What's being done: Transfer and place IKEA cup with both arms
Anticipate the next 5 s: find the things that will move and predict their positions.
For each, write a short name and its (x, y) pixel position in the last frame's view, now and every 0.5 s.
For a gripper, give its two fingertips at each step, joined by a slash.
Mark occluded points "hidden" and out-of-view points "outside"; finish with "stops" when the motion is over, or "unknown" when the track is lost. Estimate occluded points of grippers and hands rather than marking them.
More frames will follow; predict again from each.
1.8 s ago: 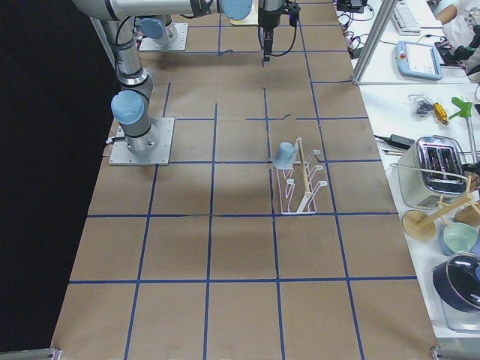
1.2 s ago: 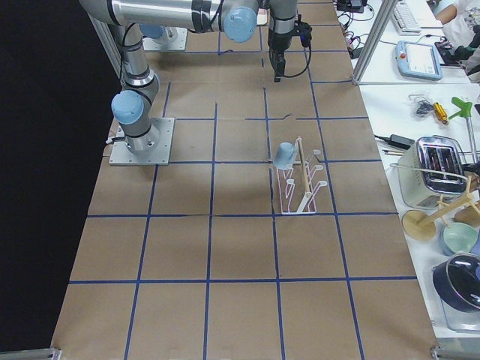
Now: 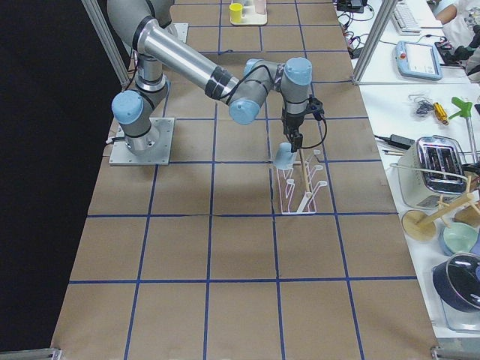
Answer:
light blue cup: (285, 155) (284, 155) (284, 155) (283, 154) (282, 144) (276, 122) (271, 103) hidden hidden hidden hidden
robot's right gripper: (287, 133)/(294, 151) (283, 141)/(290, 157) (282, 143)/(289, 158) (282, 144)/(287, 157) (281, 137)/(286, 149) (279, 115)/(284, 127) (265, 76)/(269, 92) (252, 30)/(251, 48) (251, 11)/(250, 27) (247, 2)/(246, 17) outside/(245, 11)

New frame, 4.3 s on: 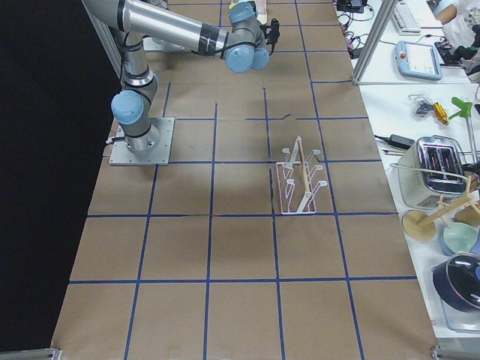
robot's right gripper: (249, 4)/(249, 19) outside/(243, 15) outside/(249, 9) outside/(253, 8) outside/(253, 8) outside/(252, 8) outside/(252, 7) outside/(253, 7) outside/(253, 10) outside/(259, 18) (252, 12)/(253, 35)

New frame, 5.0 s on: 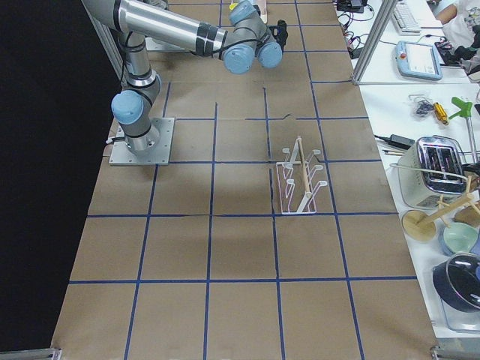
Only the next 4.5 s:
robot's left gripper: outside (244, 2)/(244, 2) outside (257, 1)/(257, 1) (256, 9)/(256, 9) (254, 11)/(254, 12) outside/(253, 6) outside outside outside
robot's right gripper: (252, 12)/(253, 35) (248, 32)/(251, 55) (256, 44)/(260, 61) (261, 47)/(264, 63) (264, 49)/(266, 64) stops

